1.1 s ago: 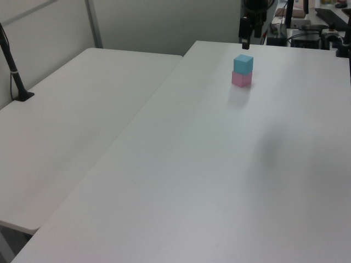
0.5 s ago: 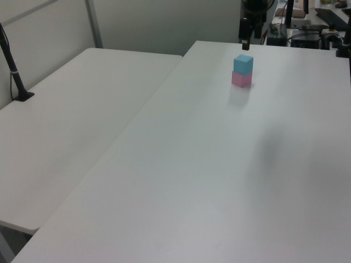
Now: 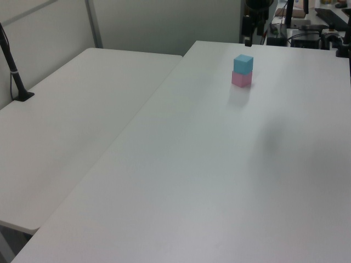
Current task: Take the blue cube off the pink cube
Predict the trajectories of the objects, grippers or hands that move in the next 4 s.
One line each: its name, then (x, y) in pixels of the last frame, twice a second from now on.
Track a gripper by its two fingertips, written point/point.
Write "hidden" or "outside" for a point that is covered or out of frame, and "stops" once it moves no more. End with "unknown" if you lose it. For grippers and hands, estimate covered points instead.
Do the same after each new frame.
blue cube: (243, 65) (243, 65) (243, 65) (243, 65) (237, 67) (219, 72) (212, 101) (212, 108) (212, 108)
gripper: (260, 36)/(248, 47) (261, 41)/(251, 50) (258, 50)/(248, 59) (254, 58)/(244, 67) (247, 63)/(241, 68) (225, 71)/(220, 78) (218, 102)/(213, 111) (217, 85)/(210, 96) (248, 44)/(241, 55)

